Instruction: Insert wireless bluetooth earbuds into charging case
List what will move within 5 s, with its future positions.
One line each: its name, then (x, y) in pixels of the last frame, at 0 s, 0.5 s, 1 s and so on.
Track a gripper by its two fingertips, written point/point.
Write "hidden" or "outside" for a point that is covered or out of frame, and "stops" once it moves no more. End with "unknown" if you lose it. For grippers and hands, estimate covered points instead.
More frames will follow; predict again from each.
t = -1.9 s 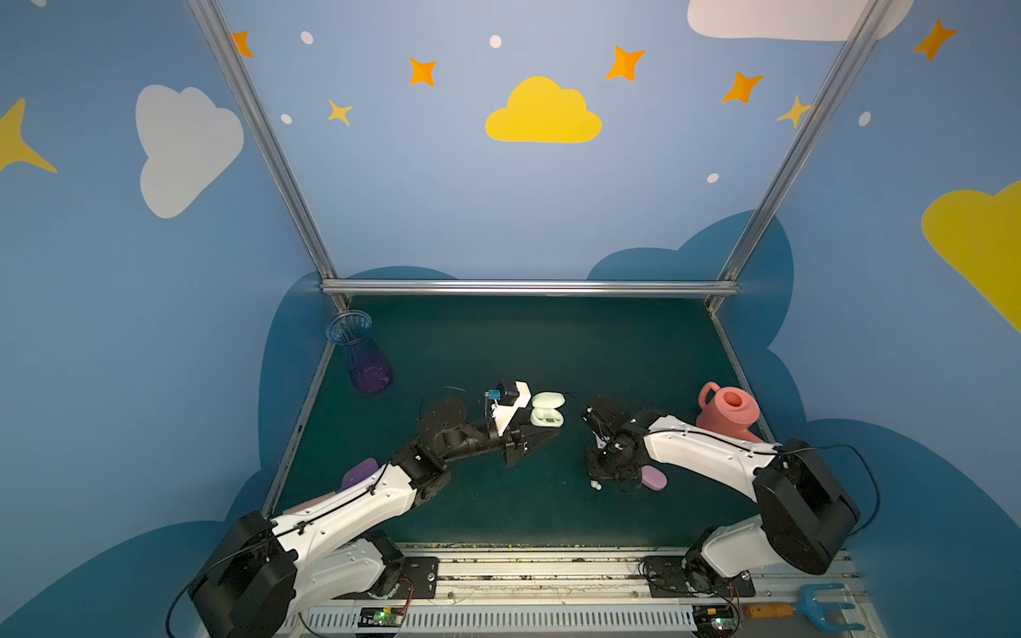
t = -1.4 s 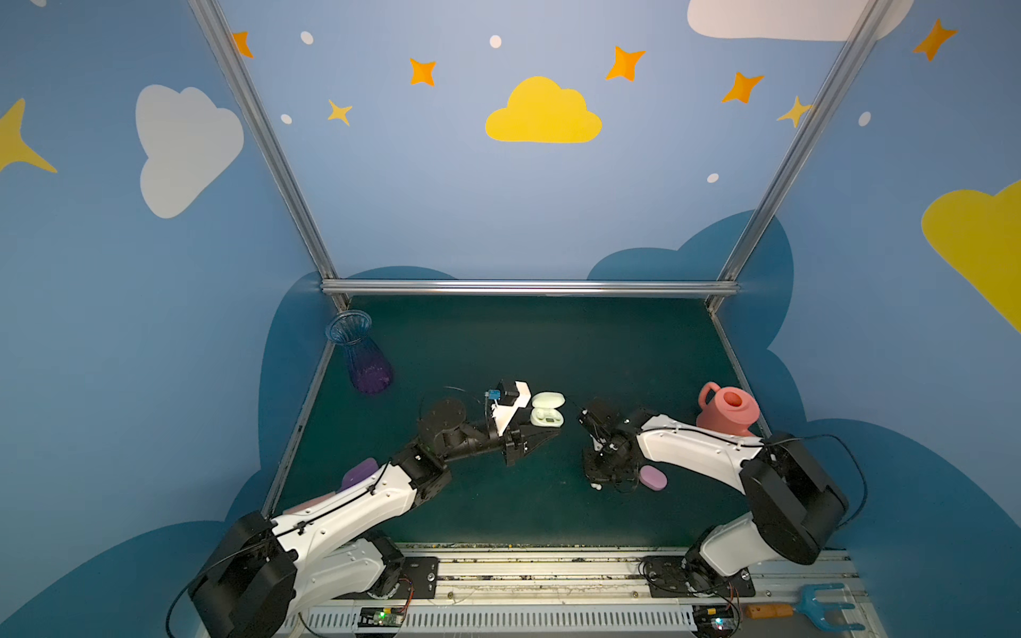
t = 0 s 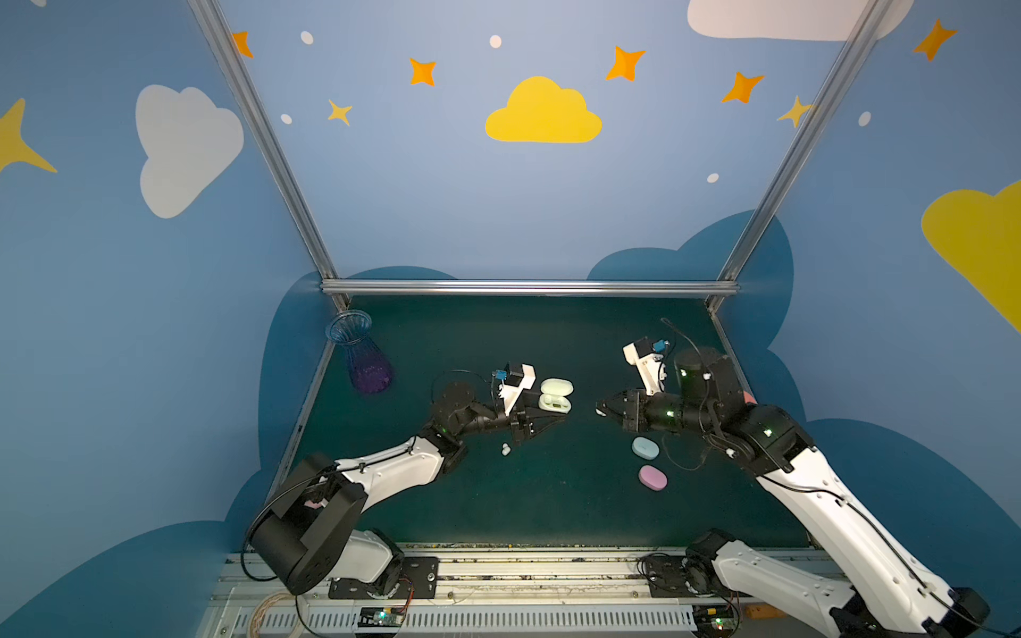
mint green charging case: (555, 396) (565, 403) (567, 407) (566, 406) (566, 404) (534, 384) (495, 359) (463, 346) (450, 342) stops
small white earbud: (600, 412) (585, 412) (574, 413) (571, 416) (571, 415) (540, 394) (502, 369) (471, 355) (458, 350) stops
left gripper: (565, 416)/(558, 405) (570, 425)/(566, 412) (573, 429)/(569, 415) (573, 428)/(568, 414) (573, 426)/(568, 413) (544, 406)/(536, 395) (507, 380)/(496, 371) (480, 364)/(466, 358) (468, 358)/(453, 353) stops
right gripper: (598, 413)/(598, 407) (583, 413)/(583, 406) (578, 413)/(578, 405) (580, 417)/(580, 406) (574, 414)/(574, 405) (565, 435)/(560, 425) (554, 461)/(545, 451) (521, 471)/(510, 455) (502, 467)/(491, 448) (508, 464)/(497, 445) (517, 463)/(505, 445)

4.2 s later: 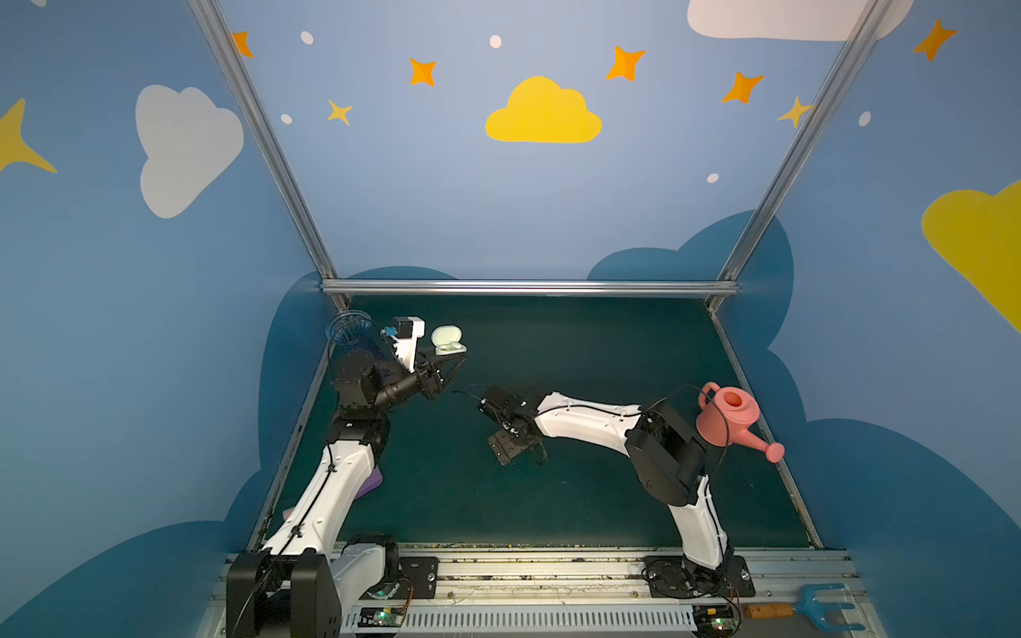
mint green charging case: (448, 340) (448, 340) (448, 340) (448, 340) (450, 340) (451, 341) (451, 341) (454, 342) (472, 352) (505, 377) (540, 395)
small white earbud: (456, 348) (456, 348) (456, 348) (456, 348) (458, 348) (459, 349) (459, 349) (462, 350) (480, 360) (513, 385) (547, 405)
small white earbud: hidden hidden (512, 450) (512, 450) (512, 450) (512, 450) (514, 450) hidden hidden hidden (569, 395)
left gripper: (466, 356)/(451, 351) (466, 356)/(451, 351) (466, 356)/(451, 351) (466, 356)/(451, 351) (467, 356)/(453, 351) (469, 357)/(454, 352) (469, 357)/(455, 352) (472, 358)/(458, 353) (487, 370)/(475, 364) (518, 396)/(508, 386) (549, 417)/(542, 405)
right gripper: (503, 464)/(491, 445) (511, 463)/(500, 445) (520, 463)/(509, 445) (521, 457)/(510, 441) (519, 450)/(507, 441) (518, 449)/(506, 445) (518, 451)/(508, 449) (518, 453)/(509, 452) (534, 445)/(525, 442) (561, 419)/(556, 414) (569, 397)/(568, 391)

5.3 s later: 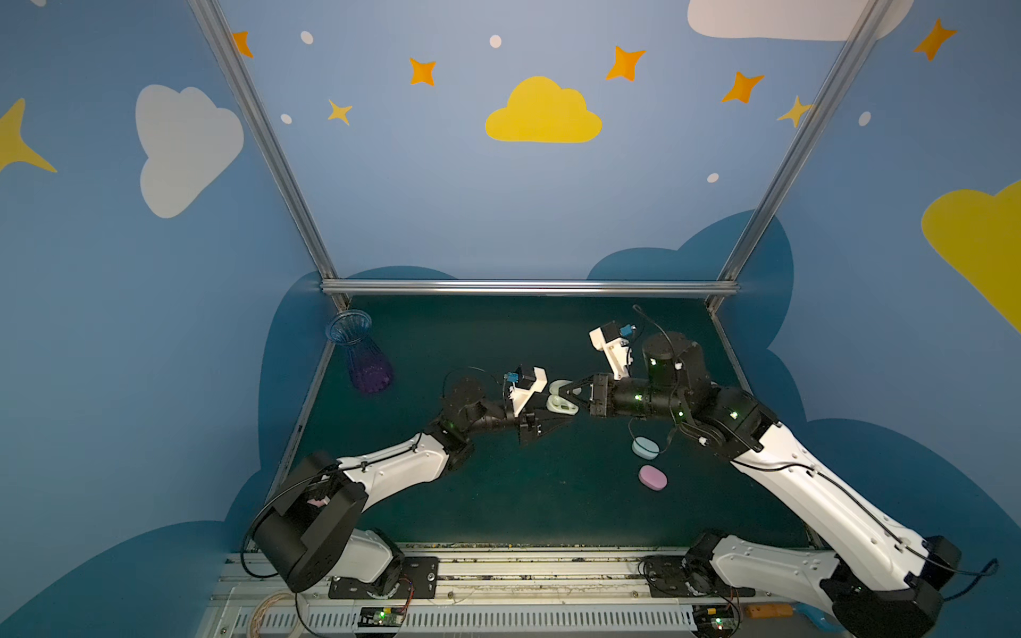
mint green charging case: (562, 397) (564, 396) (566, 396) (566, 396) (568, 394) (567, 399) (566, 400) (566, 400) (568, 402) (577, 411) (600, 457)
left gripper: (570, 419)/(563, 407) (572, 418)/(565, 406) (574, 417)/(568, 405) (574, 416)/(568, 405) (576, 416)/(569, 405) (576, 416)/(570, 405) (575, 417)/(569, 405) (575, 418)/(568, 405) (574, 425)/(562, 415) (566, 439)/(549, 433) (544, 439)/(533, 436)
right gripper: (560, 396)/(560, 389) (558, 397)/(558, 391) (557, 398)/(557, 392) (559, 400)/(559, 392) (578, 376)/(578, 368) (576, 389)/(576, 381) (568, 400)/(568, 388) (560, 407)/(560, 390) (560, 413)/(558, 394) (572, 421)/(566, 404) (602, 467)/(589, 453)

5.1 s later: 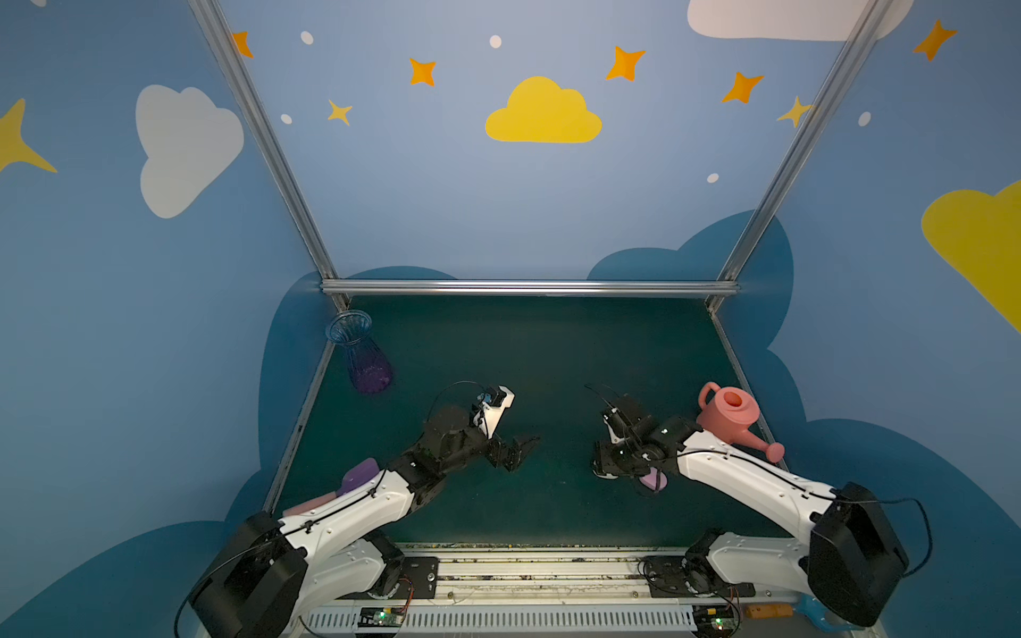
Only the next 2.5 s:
left gripper: (541, 439)/(530, 435) (536, 434)/(525, 432) (496, 399)/(485, 400) (450, 397)/(444, 390) (429, 393)/(424, 384) (428, 395)/(425, 385)
right gripper: (608, 477)/(594, 464) (621, 486)/(603, 480) (609, 475)/(603, 453) (637, 423)/(638, 405) (643, 414)/(643, 397) (643, 412)/(643, 395)

